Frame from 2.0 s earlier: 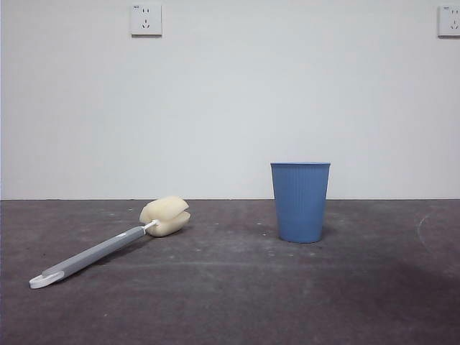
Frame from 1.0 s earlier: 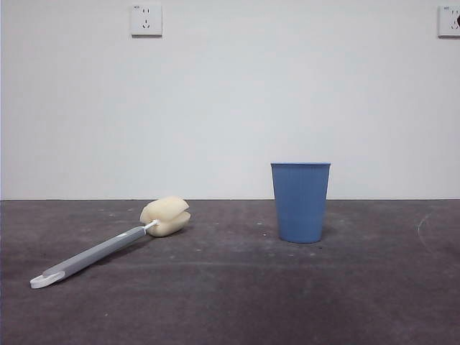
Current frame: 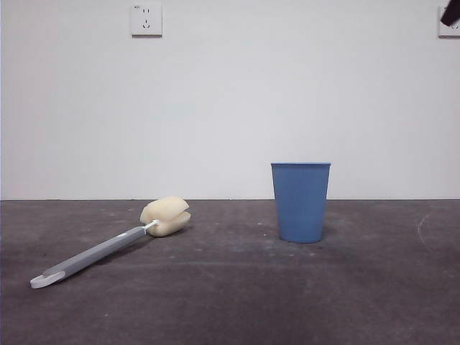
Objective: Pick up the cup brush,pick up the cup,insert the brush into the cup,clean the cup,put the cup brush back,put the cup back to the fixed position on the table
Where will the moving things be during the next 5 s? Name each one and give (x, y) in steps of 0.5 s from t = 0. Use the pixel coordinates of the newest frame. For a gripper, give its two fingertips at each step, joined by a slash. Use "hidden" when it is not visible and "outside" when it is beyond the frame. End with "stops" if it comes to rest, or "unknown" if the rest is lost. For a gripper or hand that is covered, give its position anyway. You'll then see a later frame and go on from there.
sponge cup brush with gray handle: (119, 239) (119, 239) (119, 239) (119, 239) (120, 239) (125, 213) (136, 151) (131, 107) (127, 95) (128, 95) (132, 90)
left gripper: outside (24, 156)/(89, 136) (30, 238)/(101, 243) (30, 263)/(96, 272) (39, 273)/(83, 282) (51, 245)/(72, 251) (59, 177)/(80, 181) (48, 129)/(69, 133) (40, 117)/(61, 121) (40, 117)/(61, 121) (46, 114)/(67, 118)
right gripper: (443, 23)/(459, 70) (442, 22)/(459, 69) (442, 22)/(459, 69) (442, 22)/(459, 69) (442, 23)/(459, 69) (425, 33)/(450, 78) (384, 55)/(428, 98) (332, 129)/(380, 157) (300, 194)/(349, 208) (285, 207)/(332, 216) (273, 203)/(319, 208)

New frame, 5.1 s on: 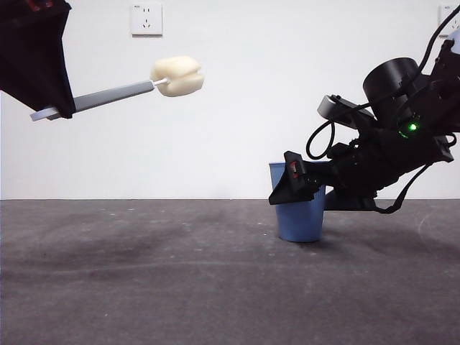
sponge cup brush with gray handle: (133, 88) (133, 89) (132, 95) (130, 123) (162, 132) (175, 135) (209, 150) (232, 157) (179, 155) (199, 161) (170, 169)
blue ribbed cup: (299, 201) (300, 189) (302, 180) (359, 145) (396, 157) (357, 139) (347, 147) (328, 157) (324, 159) (319, 159) (315, 161)
left gripper: (48, 112)/(69, 116) (48, 112)/(69, 117) (40, 118)/(61, 122) (7, 138)/(13, 143) (0, 145)/(1, 151) (1, 148)/(2, 155) (28, 161)/(32, 169) (81, 161)/(87, 170) (0, 156)/(0, 164) (27, 168)/(29, 177) (28, 175)/(30, 183)
right gripper: (270, 202)/(316, 206) (277, 221)/(314, 224) (283, 215)/(319, 215) (364, 197)/(389, 179) (444, 205)/(443, 172) (413, 185)/(397, 152) (405, 185)/(379, 151) (390, 185)/(362, 150) (385, 187)/(358, 151) (381, 190)/(355, 153) (377, 193)/(354, 156)

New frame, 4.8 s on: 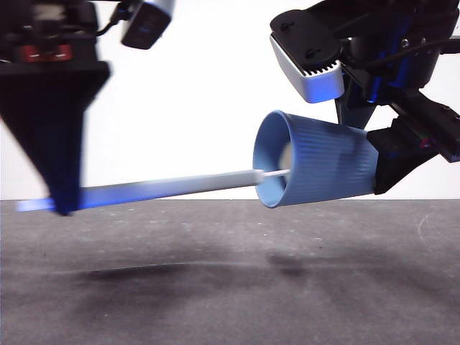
sponge cup brush with gray handle: (219, 180) (130, 154) (132, 124) (152, 167) (145, 205) (145, 223) (142, 236) stops
blue ribbed cup: (315, 159) (314, 147) (309, 59) (320, 1) (327, 0) (332, 0) (323, 3) (283, 45) (270, 157) (282, 197) (292, 207)
left gripper: (63, 206)/(66, 214) (7, 150)/(9, 158) (45, 154)/(59, 157) (93, 213)/(118, 214) (92, 251)/(116, 252) (95, 270)/(118, 270) (89, 256)/(153, 240) (47, 155)/(119, 133) (0, 30)/(62, 13) (0, 22)/(53, 8) (0, 22)/(53, 8)
right gripper: (377, 193)/(352, 155) (366, 177)/(354, 145) (309, 88)/(348, 84) (294, 2)/(351, 21) (301, 0)/(357, 21) (305, 2)/(363, 24) (298, 12)/(356, 32) (263, 79)/(320, 84) (257, 200)/(306, 195) (268, 237)/(315, 232) (274, 248)/(318, 243)

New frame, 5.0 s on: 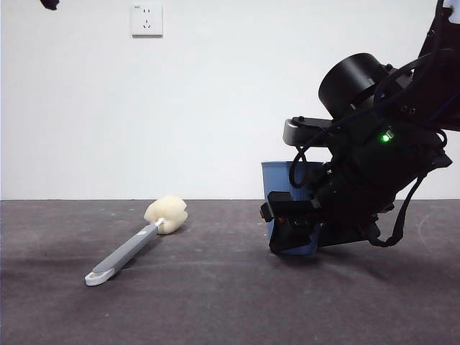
left gripper: (0, 22)/(53, 8) (0, 28)/(48, 14) (0, 20)/(38, 6) outside (0, 47)/(4, 28) (0, 56)/(1, 37) (0, 58)/(0, 39) (0, 58)/(0, 40) outside outside outside
right gripper: (274, 249)/(318, 243) (289, 241)/(350, 236) (357, 101)/(421, 149) outside (454, 9)/(459, 61) (454, 19)/(459, 69) stops

